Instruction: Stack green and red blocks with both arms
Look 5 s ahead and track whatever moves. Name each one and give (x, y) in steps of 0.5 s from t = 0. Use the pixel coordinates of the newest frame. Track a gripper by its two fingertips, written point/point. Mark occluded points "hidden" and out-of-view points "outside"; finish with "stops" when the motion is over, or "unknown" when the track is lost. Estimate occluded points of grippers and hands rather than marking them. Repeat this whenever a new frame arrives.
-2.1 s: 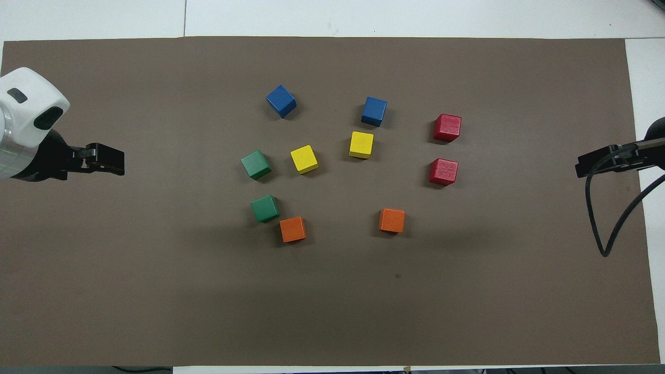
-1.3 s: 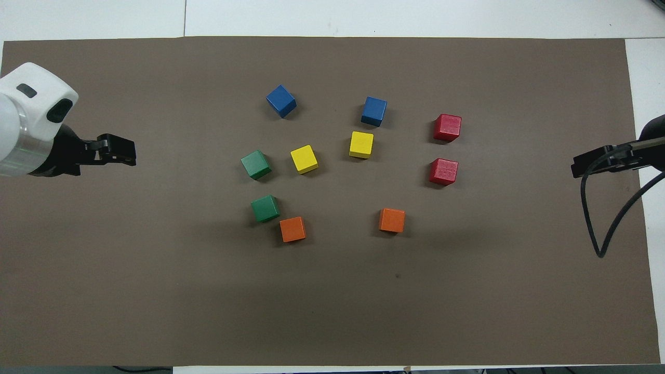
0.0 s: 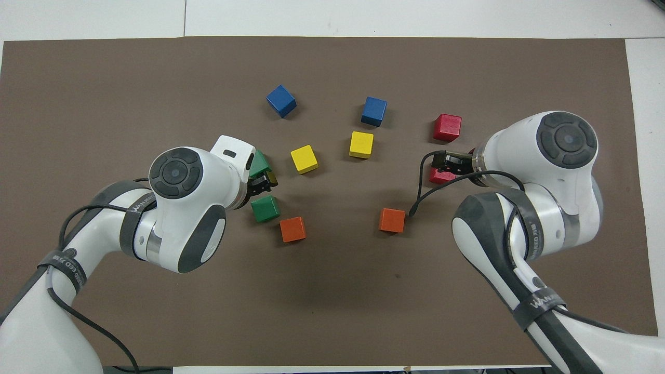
green block: (265, 209) (265, 209) (233, 198) (164, 175) (135, 173) (131, 173) (142, 177) (143, 178) hidden (143, 178) hidden
red block: (444, 171) (444, 171) (444, 171) (444, 171) (445, 172) (470, 170) (517, 171) (533, 175) (525, 175) (525, 175) hidden
robot's left gripper: (266, 185)/(231, 201) (280, 196)/(247, 210) (279, 207)/(257, 216) (196, 181)/(173, 185) (146, 178)/(122, 180) (145, 176)/(124, 179) (153, 178)/(133, 180) (157, 173)/(124, 175) (246, 138)/(208, 155) (265, 137)/(232, 155) (270, 156)/(238, 173)
robot's right gripper: (481, 178)/(442, 167) (474, 176)/(438, 165) (469, 175)/(434, 164) (466, 175)/(432, 165) (455, 175)/(435, 169) (483, 170)/(462, 167) (533, 169)/(511, 168) (545, 174)/(523, 174) (536, 172)/(515, 173) (540, 171)/(514, 172) (575, 149)/(532, 151)

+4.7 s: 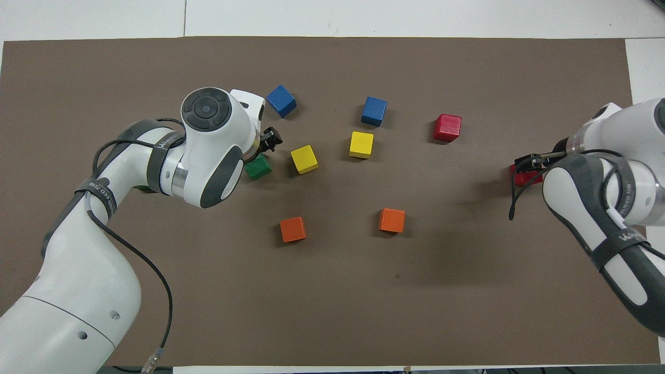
green block: (256, 164) (247, 168) (177, 166) (124, 166) (122, 169) (126, 174) stops
red block: (447, 127) (447, 127) (447, 127) (447, 127) (447, 127) (447, 127) (447, 127) (503, 139) (533, 157) (536, 166) (536, 166)
robot's left gripper: (268, 145)/(236, 162) (264, 161)/(241, 173) (194, 162)/(171, 168) (134, 168)/(111, 167) (133, 172)/(111, 172) (139, 172)/(117, 175) (140, 173)/(117, 176) (143, 171)/(104, 175) (111, 176)/(65, 180) (96, 192)/(45, 196) (100, 196)/(47, 198)
robot's right gripper: (555, 166)/(519, 168) (551, 147)/(509, 145) (492, 137)/(453, 129) (472, 125)/(436, 118) (468, 123)/(433, 116) (459, 129)/(434, 124) (459, 129)/(439, 126) (521, 135)/(498, 136) (549, 162)/(526, 162) (544, 165)/(522, 165) (547, 165)/(519, 166)

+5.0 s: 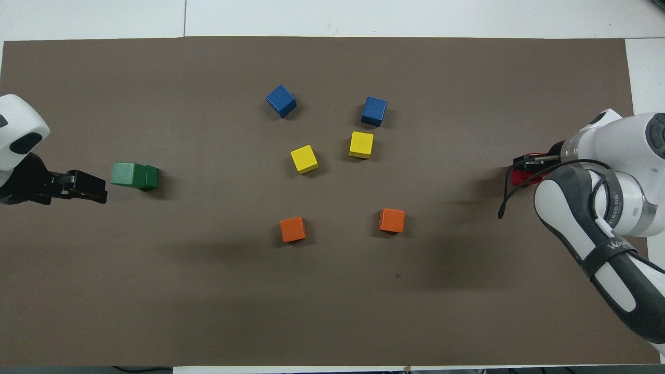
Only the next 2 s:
robot's left gripper: (100, 196)/(47, 198) (97, 193)/(43, 195) (112, 182)/(59, 182) (111, 183)/(58, 183) (105, 180)/(52, 180)
robot's right gripper: (547, 165)/(519, 166) (564, 163)/(524, 165) (616, 158)/(564, 162) (627, 175)/(573, 179) (626, 164)/(571, 168)

